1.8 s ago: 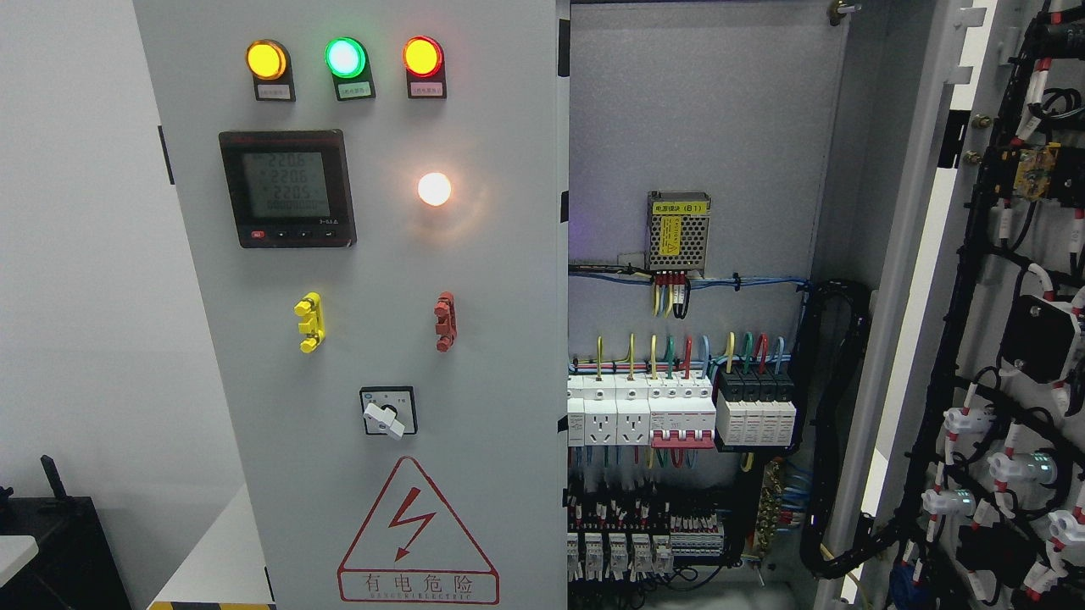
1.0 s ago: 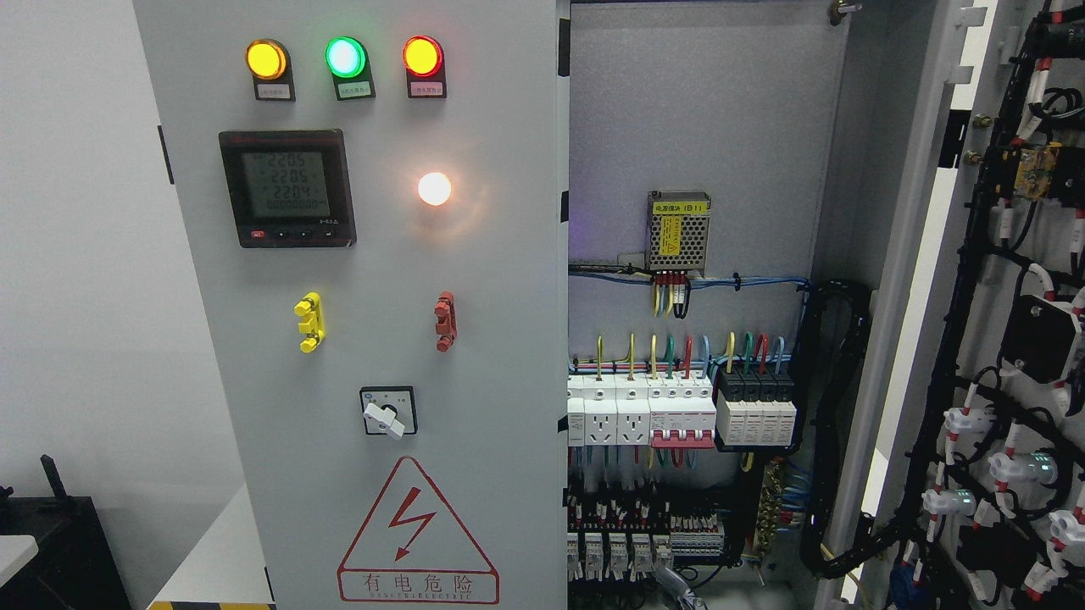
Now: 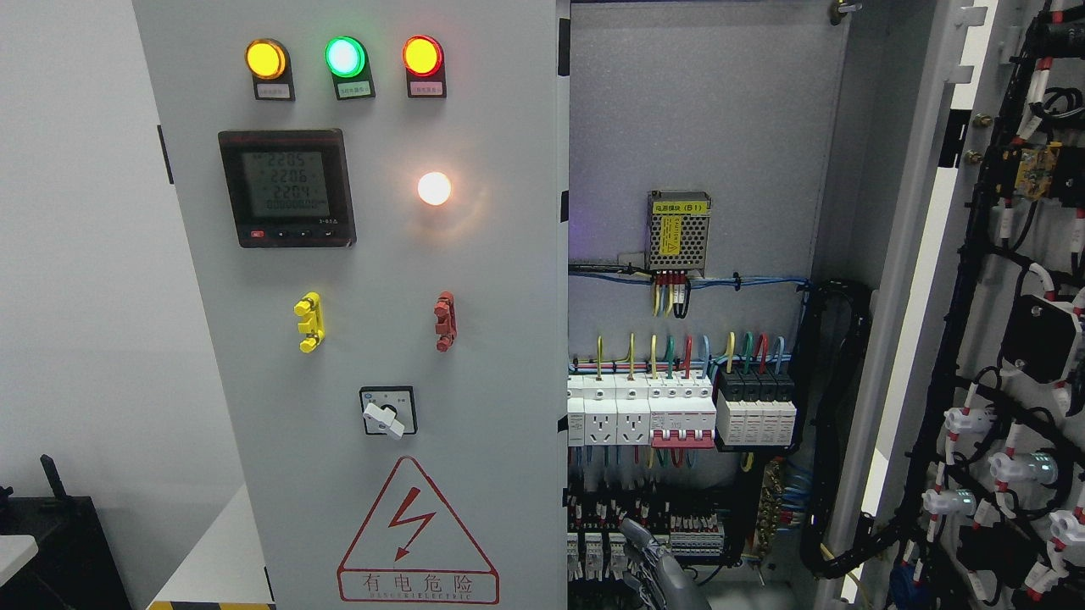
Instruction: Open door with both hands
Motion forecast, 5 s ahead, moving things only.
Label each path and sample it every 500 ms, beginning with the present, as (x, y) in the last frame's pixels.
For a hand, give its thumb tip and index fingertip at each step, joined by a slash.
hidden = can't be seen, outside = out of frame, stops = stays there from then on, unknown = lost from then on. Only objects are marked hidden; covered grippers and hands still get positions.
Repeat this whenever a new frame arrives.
right robot hand: (658, 549)/(624, 524) (648, 523)/(615, 500) (642, 514)/(606, 491) (638, 507)/(602, 486) (639, 498)/(600, 480) (639, 495)/(602, 476) (632, 490)/(588, 474) (624, 481)/(578, 466) (610, 476)/(566, 461) (610, 474)/(559, 459) (606, 482)/(557, 469)

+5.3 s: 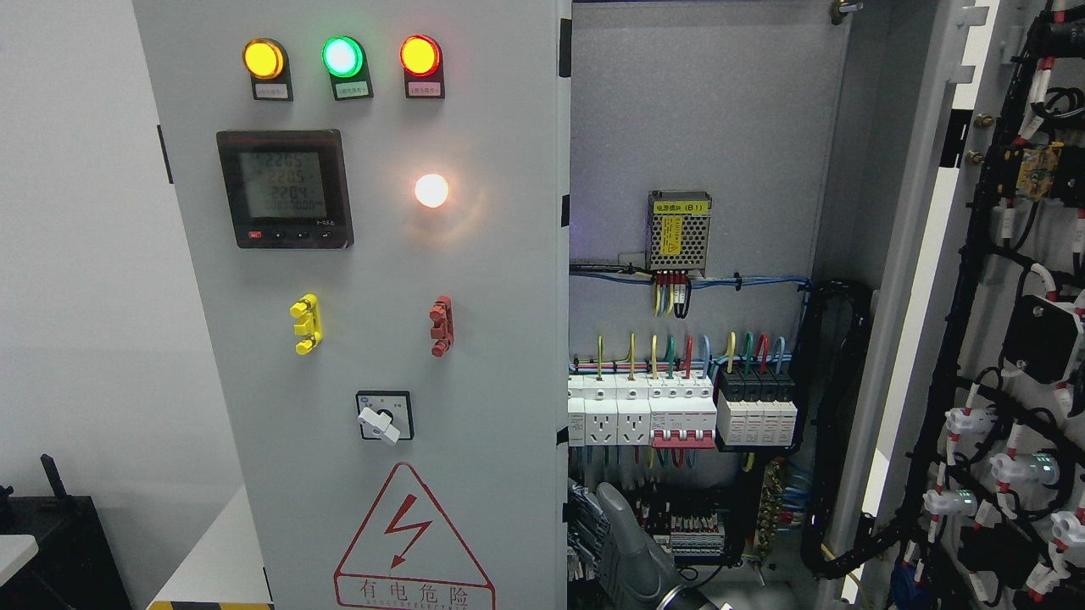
grey cabinet door with meter, lamps and warning sign: (380, 293) (379, 293) (378, 293) (378, 293) (376, 293) (375, 293) (372, 293) (366, 293) (361, 293) (355, 293) (347, 293)
right robot hand: (604, 486)/(556, 474) (608, 487)/(556, 477) (613, 487)/(556, 478) (613, 487)/(555, 481) (609, 488)/(553, 488) (600, 487)/(548, 494) (591, 488)/(543, 500) (579, 496)/(536, 511) (566, 505)/(527, 523) (551, 519)/(516, 537) (544, 533)/(501, 553)

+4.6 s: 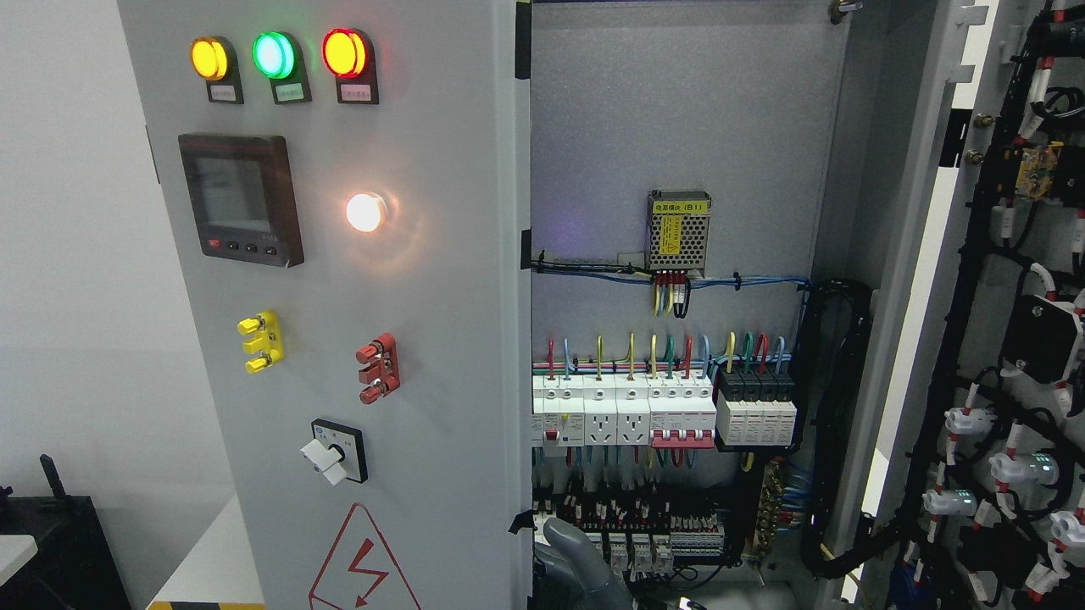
grey cabinet door with meter, lamps and warning sign: (354, 293) (344, 293) (326, 294) (301, 295) (276, 296) (251, 298) (227, 300) (204, 300) (181, 298) (156, 290) (136, 290)
right robot hand: (548, 522)/(514, 541) (543, 536)/(498, 556) (528, 554)/(472, 574) (506, 572)/(447, 595) outside outside outside outside outside outside outside

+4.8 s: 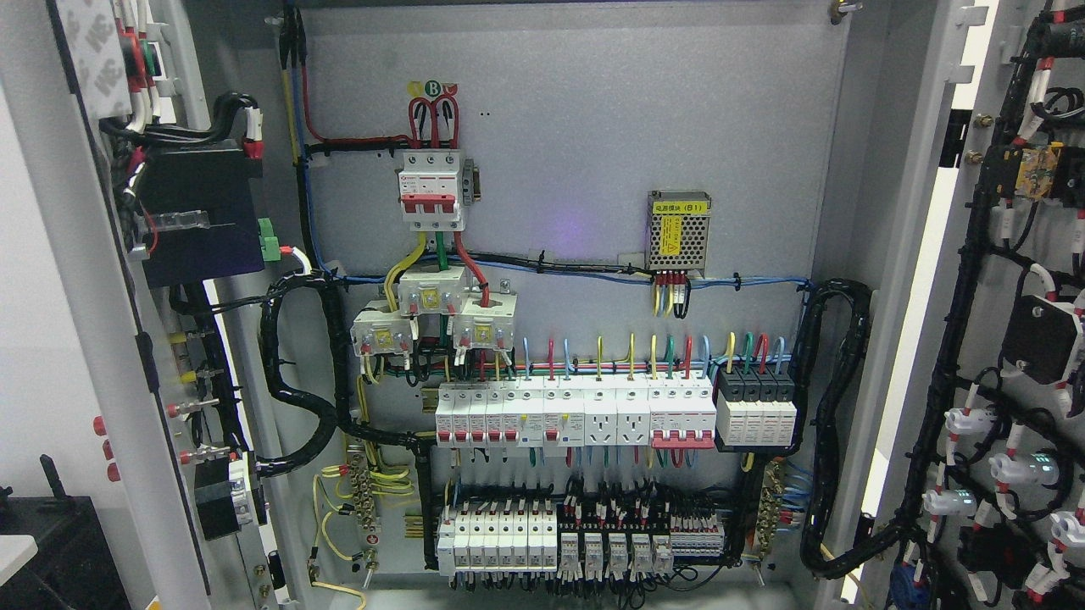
grey cabinet door with meter, lamps and warning sign: (141, 285) (130, 297) (119, 310) (115, 317) (112, 322) stops

